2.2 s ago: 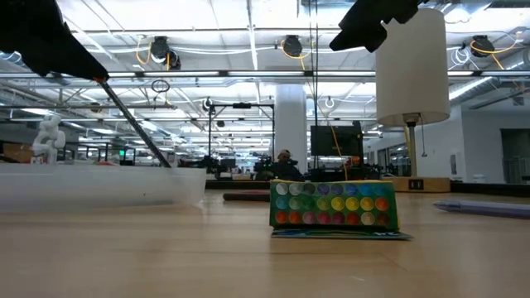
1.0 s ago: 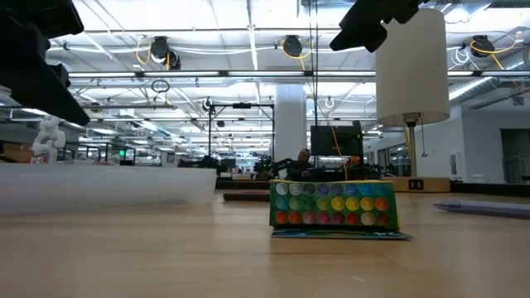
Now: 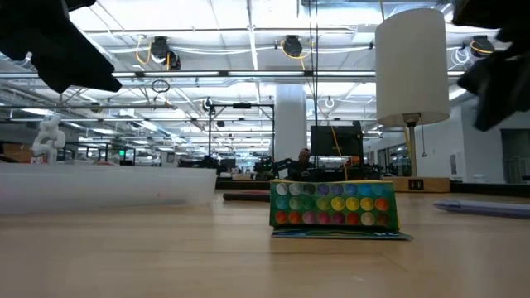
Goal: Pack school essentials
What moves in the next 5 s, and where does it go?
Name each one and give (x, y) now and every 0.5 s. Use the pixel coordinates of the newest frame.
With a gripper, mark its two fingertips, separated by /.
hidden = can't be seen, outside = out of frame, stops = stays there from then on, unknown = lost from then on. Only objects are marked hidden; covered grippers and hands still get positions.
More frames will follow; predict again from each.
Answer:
lavender pen: (492, 209) (492, 209) (492, 209) (490, 210) (493, 208) (488, 176) (423, 124) (330, 80) hidden hidden hidden
robot's left gripper: (120, 87)/(113, 72) (123, 81)/(115, 66) (123, 80)/(115, 65) (123, 80)/(115, 65) (123, 80)/(115, 65) (127, 78)/(120, 63) (147, 31)/(138, 12) (202, 1)/outside outside outside outside
robot's right gripper: (509, 120)/(477, 136) outside outside outside outside outside (448, 145)/(442, 145) (338, 108)/(335, 107) outside outside outside

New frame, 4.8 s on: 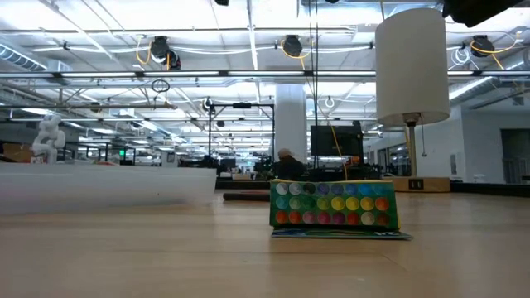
lavender pen: hidden hidden hidden hidden hidden (137, 77) (130, 106) (120, 153) (109, 201) stops
robot's left gripper: outside outside outside outside outside (111, 91)/(110, 88) (78, 143)/(77, 142) (56, 164)/(54, 164) (55, 163)/(52, 163) (78, 159)/(76, 160) (137, 125)/(137, 125)
robot's right gripper: outside outside outside outside outside outside outside outside outside outside (366, 24)/(354, 42)

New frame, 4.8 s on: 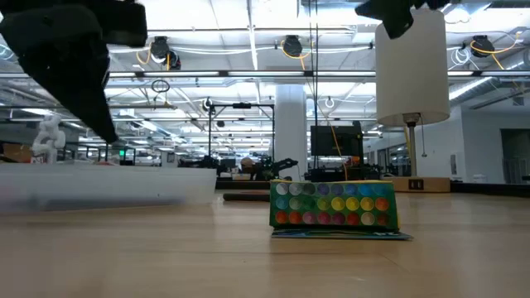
robot's left gripper: (115, 141)/(115, 142) (153, 106)/(154, 105) (158, 88)/(156, 87) (168, 83)/(165, 81) (148, 44)/(142, 35) (159, 54)/(153, 48) (203, 54)/(202, 53) (218, 54)/(218, 52) (219, 48)/(217, 45) stops
robot's right gripper: outside/(357, 17) (354, 82)/(344, 89) (331, 164)/(324, 162) (316, 179)/(309, 177) (326, 176)/(318, 177) (341, 183)/(335, 183) (345, 201)/(341, 198) (341, 214)/(339, 213) (343, 220)/(341, 218) (344, 221)/(343, 220) (338, 209)/(337, 208)

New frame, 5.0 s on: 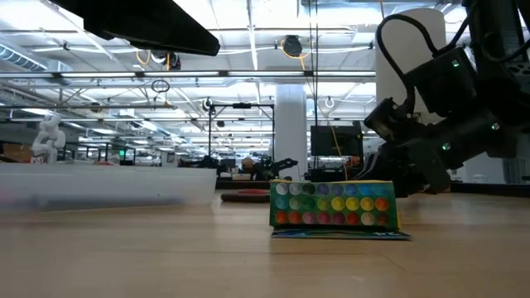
red and black scissors: (283, 196) (283, 163) (283, 130) (283, 118) (284, 111) (285, 105) (253, 100) (213, 96) (139, 109) (103, 124) (103, 143)
robot's left gripper: (218, 49)/(217, 46) (218, 49)/(217, 46) (210, 66)/(205, 70) (230, 81)/(223, 108) (249, 95)/(243, 118) (247, 100)/(246, 103) (226, 93)/(225, 96) (174, 85)/(173, 89) (94, 86)/(90, 88) (57, 95)/(54, 96) (77, 119)/(75, 122)
robot's right gripper: (338, 209)/(337, 208) (337, 168)/(337, 169) (340, 133)/(339, 135) (340, 129)/(339, 131) (339, 117)/(338, 121) (339, 111)/(338, 115) (340, 93)/(333, 115) (352, 68)/(342, 92) (355, 72)/(345, 94) stops

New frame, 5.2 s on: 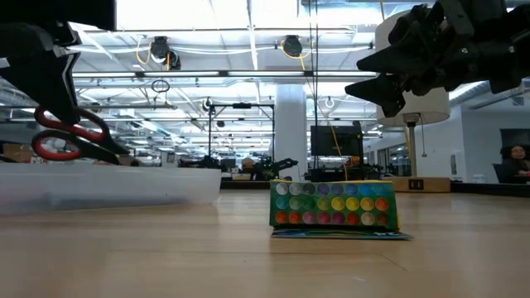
red and black scissors: (106, 151) (99, 171) (103, 176) (106, 179) stops
robot's left gripper: (77, 122)/(76, 124) (86, 133)/(82, 140) (64, 136)/(62, 142) (66, 178)/(66, 178) (97, 147)/(96, 148) (143, 101)/(143, 102) (155, 87)/(155, 87) (159, 85)/(158, 85) (177, 65)/(177, 64) (183, 61)/(183, 59) (193, 48)/(193, 46)
robot's right gripper: (355, 73)/(345, 95) (355, 73)/(345, 95) (356, 76)/(346, 98) (356, 76)/(346, 98) (356, 76)/(346, 98) (354, 112)/(351, 126) (378, 108)/(367, 122) (507, 120)/(475, 143) outside outside outside

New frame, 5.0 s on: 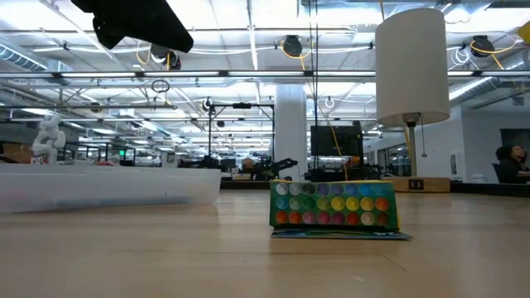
blue eraser: hidden hidden hidden hidden (523, 116) (522, 106) (509, 85) (487, 68) (445, 57) (328, 42) (262, 84)
robot's left gripper: (192, 49)/(193, 46) (199, 74)/(200, 72) (244, 41)/(245, 37) (279, 5)/outside (403, 32)/(426, 32) (465, 38)/(490, 51) (488, 24)/(513, 37) (475, 33)/(491, 48) (477, 45)/(480, 49) (320, 16)/(320, 17) (208, 44)/(207, 45)
robot's right gripper: outside outside outside outside outside outside/(514, 119) (526, 84)/(494, 95) (481, 64)/(456, 76) (500, 42)/(441, 74) outside/(418, 13) outside/(428, 39)

